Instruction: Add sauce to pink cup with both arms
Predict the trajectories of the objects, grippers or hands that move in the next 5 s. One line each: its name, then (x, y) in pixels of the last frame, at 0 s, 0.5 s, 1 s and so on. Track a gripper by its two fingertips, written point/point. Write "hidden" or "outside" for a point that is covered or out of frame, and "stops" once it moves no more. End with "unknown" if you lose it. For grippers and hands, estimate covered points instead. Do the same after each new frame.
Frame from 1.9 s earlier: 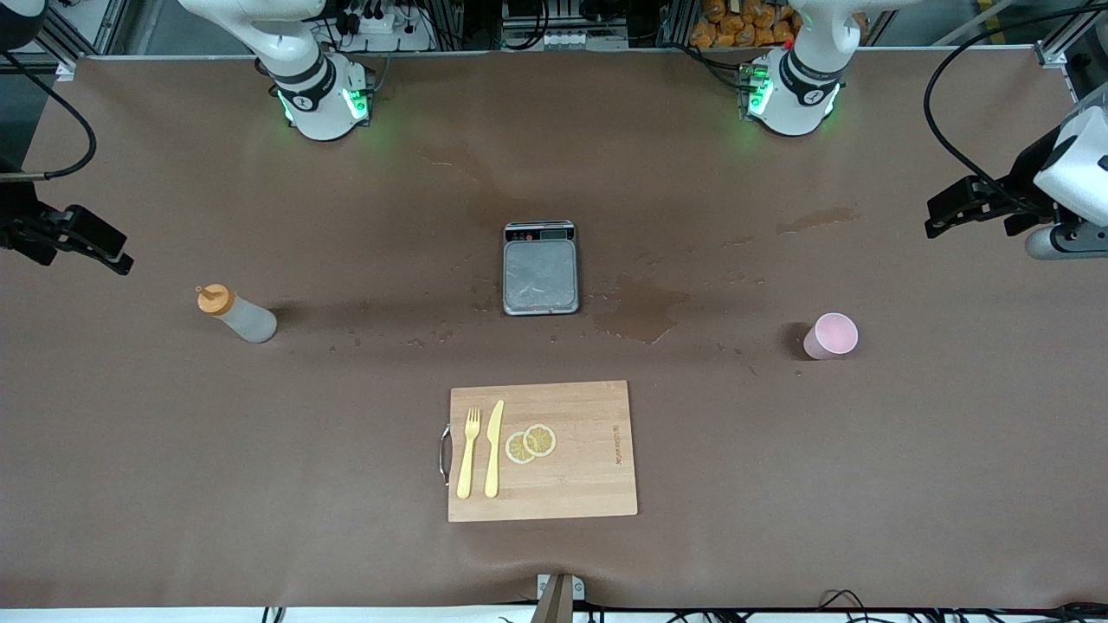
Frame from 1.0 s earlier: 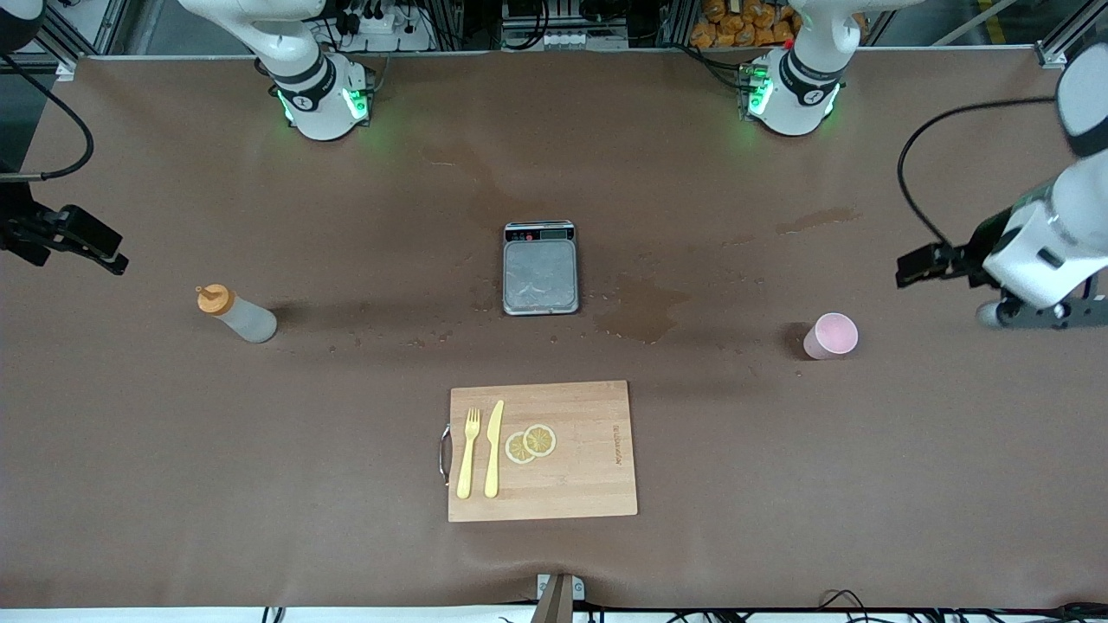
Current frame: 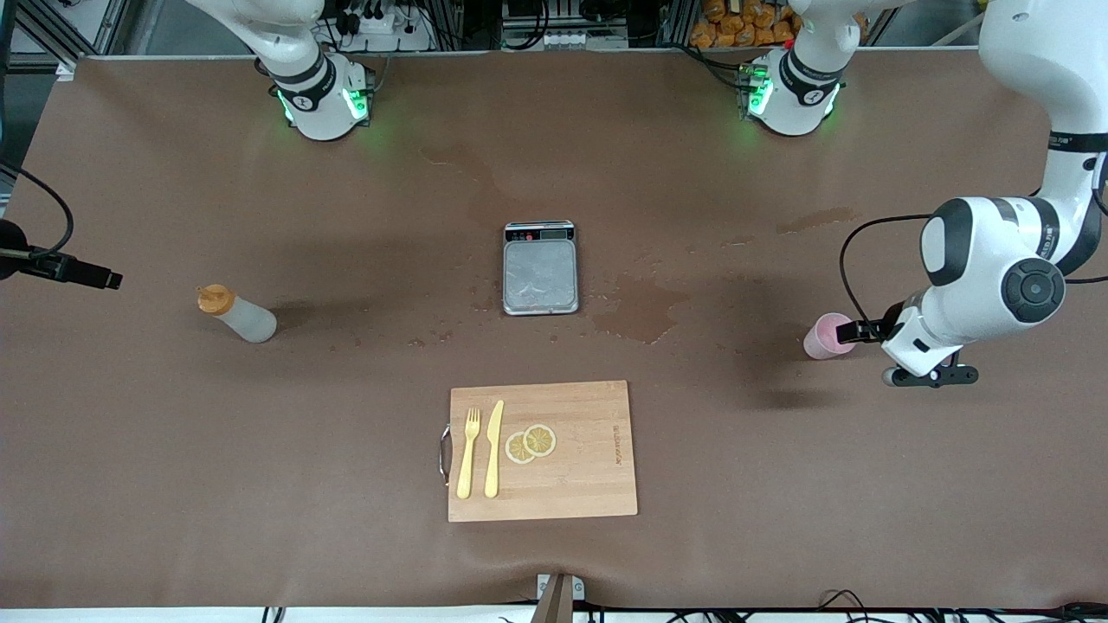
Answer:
pink cup: (831, 337) (831, 337) (831, 338) (828, 342) (799, 337) (734, 326) (654, 300) (606, 282) hidden hidden hidden
robot's left gripper: (843, 339)/(892, 337) (834, 335)/(878, 332) (843, 335)/(855, 334) (850, 345)/(851, 344) (820, 339)/(822, 339) (756, 327)/(757, 327) (670, 300)/(672, 299) (607, 263)/(608, 263) (559, 248)/(561, 247) (559, 261)/(561, 261) (551, 262)/(558, 261)
robot's right gripper: (59, 266)/(117, 281) (62, 278)/(108, 299) (105, 288)/(135, 317) (152, 298)/(166, 336) (184, 303)/(194, 342) (210, 305)/(220, 343) (230, 304)/(239, 342) (241, 303)/(252, 341) (252, 307)/(259, 329) stops

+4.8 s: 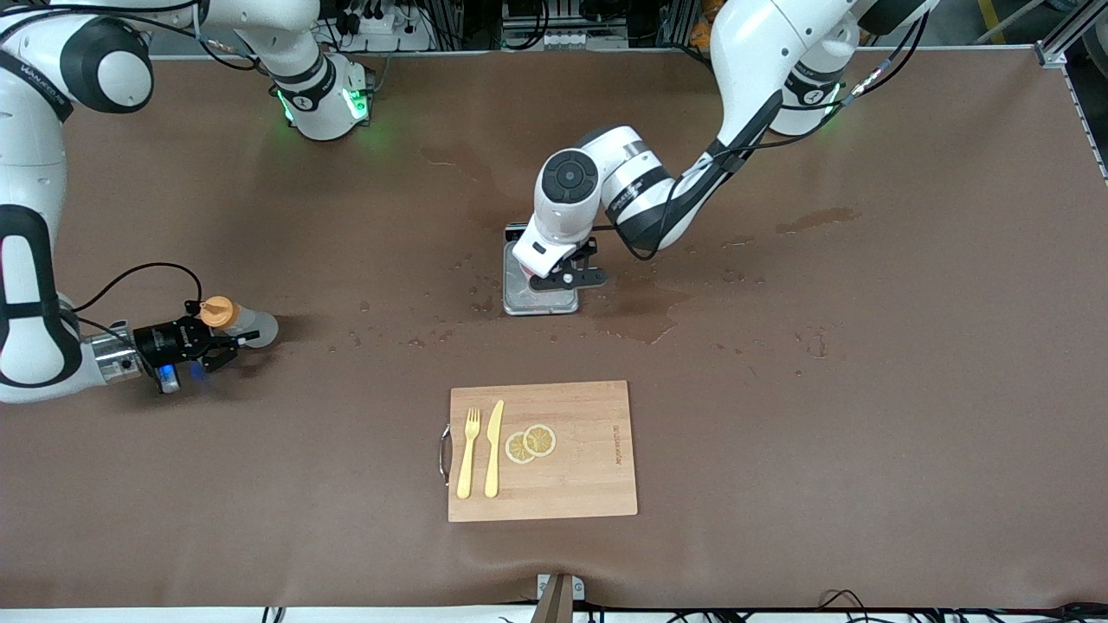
sauce bottle with orange cap: (241, 322) (263, 320) (285, 318) (307, 317) (352, 299) (401, 283) (438, 266) (451, 260) stops
robot's left gripper: (555, 261)/(557, 261) (541, 273)/(569, 268) (613, 299)/(667, 281) (741, 321)/(800, 302) (873, 321)/(939, 308) (914, 288)/(985, 277) (929, 257)/(1003, 251) (957, 224)/(1035, 219) (945, 223)/(1022, 219) stops
robot's right gripper: (251, 313)/(257, 332) (260, 313)/(270, 335) (278, 311)/(290, 335) (305, 298)/(319, 323) (346, 280)/(357, 308) (392, 262)/(400, 289) (421, 246)/(427, 273) (429, 237)/(433, 262) (428, 238)/(430, 264) (421, 236)/(422, 261) (420, 235)/(420, 260)

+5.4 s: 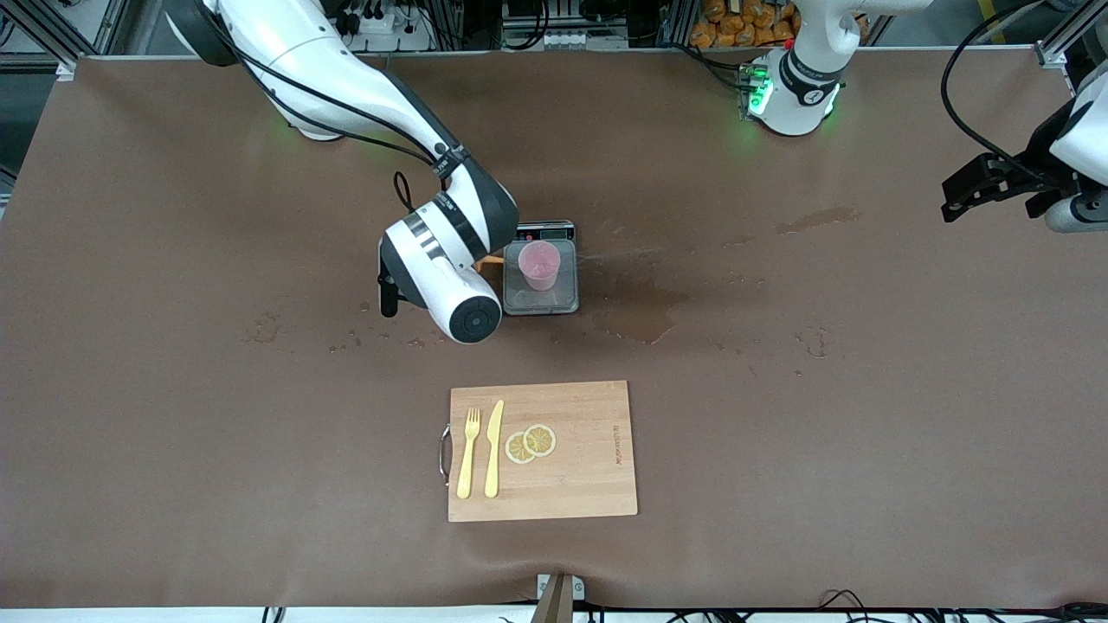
sauce bottle with orange cap: (455, 263) (447, 267) (413, 276) (334, 283) (244, 288) (217, 291) (229, 300) (240, 308) stops
robot's right gripper: (419, 238)/(419, 259) (417, 242)/(419, 267) (395, 256)/(403, 284) (316, 264)/(334, 292) (246, 273)/(267, 299) (222, 278)/(239, 302) (238, 284)/(253, 309) (239, 291)/(251, 315) (201, 295)/(219, 335) (157, 300)/(173, 341) (126, 279)/(155, 320)

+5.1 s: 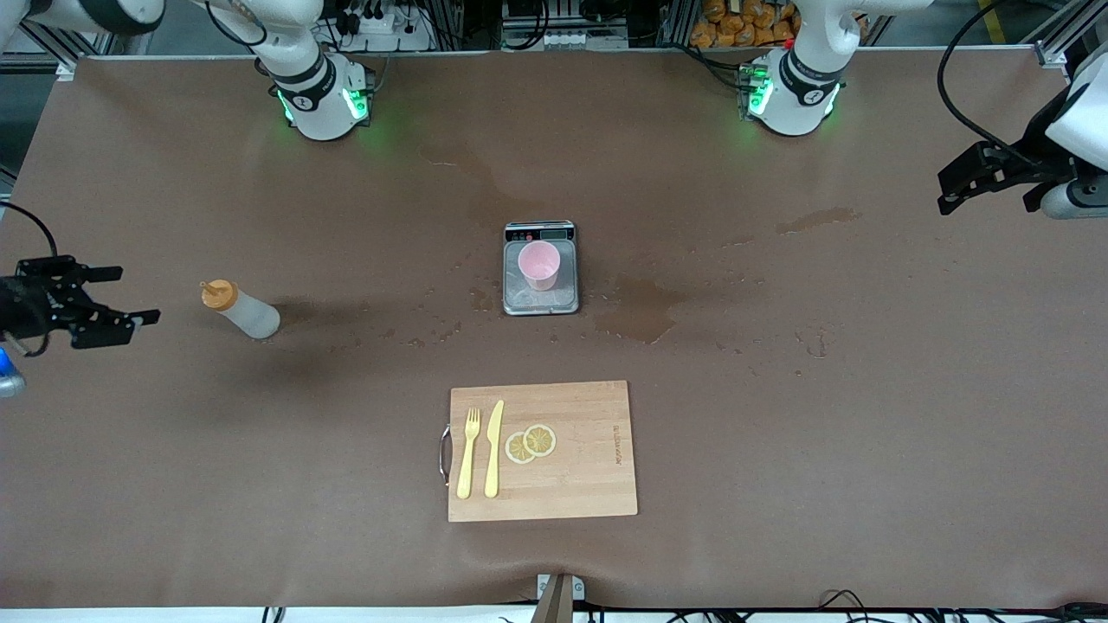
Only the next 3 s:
robot's right gripper: (124, 273)/(160, 312) (117, 259)/(163, 292) (140, 233)/(185, 254) (91, 232)/(151, 246) (55, 250)/(122, 263) stops

